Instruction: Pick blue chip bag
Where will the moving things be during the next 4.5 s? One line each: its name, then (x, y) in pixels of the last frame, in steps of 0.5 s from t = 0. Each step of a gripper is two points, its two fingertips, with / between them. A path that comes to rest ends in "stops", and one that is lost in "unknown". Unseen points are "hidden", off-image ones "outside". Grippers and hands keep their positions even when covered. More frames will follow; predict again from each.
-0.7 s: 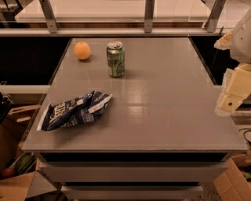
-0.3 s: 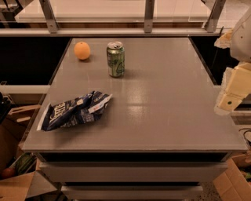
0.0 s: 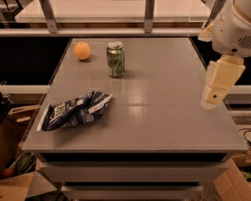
blue chip bag: (75, 111) (75, 111) (75, 111) (75, 111) (75, 111) (75, 111) (75, 111) (75, 110) (78, 104) (85, 94)
robot gripper: (208, 106)/(200, 38) (190, 99)/(179, 30) (167, 97)/(153, 33) (143, 101)/(122, 42) (120, 108)/(96, 53) (101, 116)/(76, 65) (92, 124)/(71, 78) (86, 121)/(74, 94) (85, 112)/(77, 94) (89, 99)/(83, 84)

